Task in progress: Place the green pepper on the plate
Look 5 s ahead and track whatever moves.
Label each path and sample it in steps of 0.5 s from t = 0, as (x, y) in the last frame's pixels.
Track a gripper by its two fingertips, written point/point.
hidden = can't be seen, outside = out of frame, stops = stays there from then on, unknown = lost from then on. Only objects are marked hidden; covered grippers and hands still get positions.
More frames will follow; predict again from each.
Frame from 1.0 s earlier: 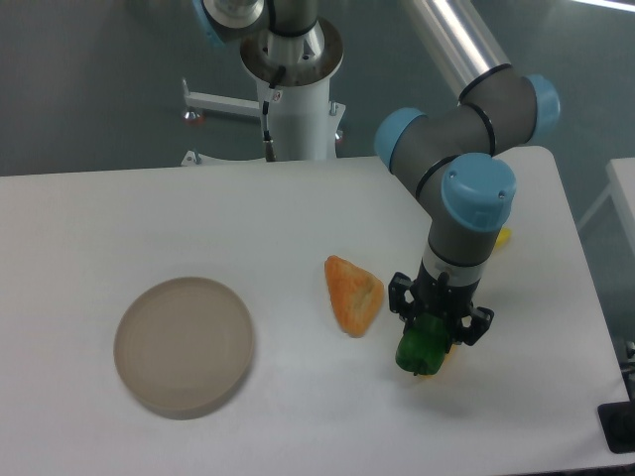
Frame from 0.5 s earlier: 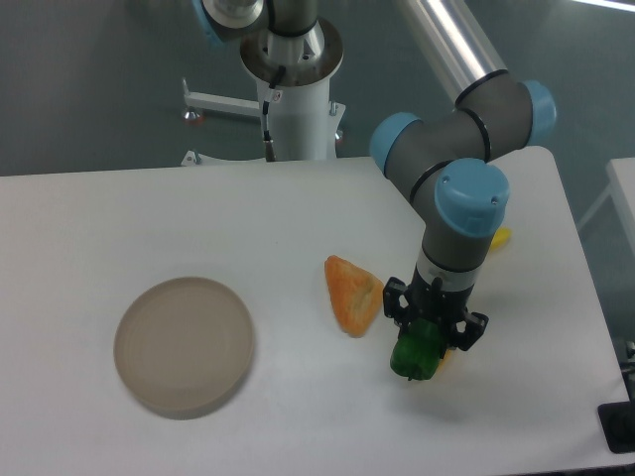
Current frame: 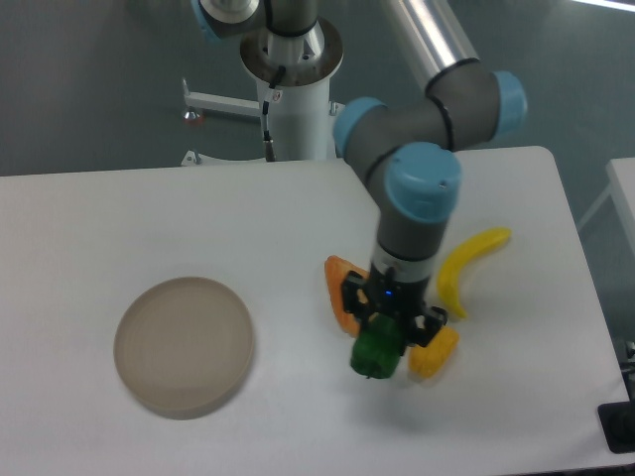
green pepper: (379, 346) (301, 334) (235, 324) (200, 326) (192, 336) stops
gripper: (393, 347)/(373, 338) (315, 331)/(294, 324) (243, 322)/(222, 317) (207, 322)/(186, 317) (204, 335)/(184, 330) (204, 339)/(185, 333) (202, 339)/(183, 334) (201, 340)/(180, 334) (212, 343)/(167, 329) (213, 340)/(163, 325) (228, 327)/(176, 312)

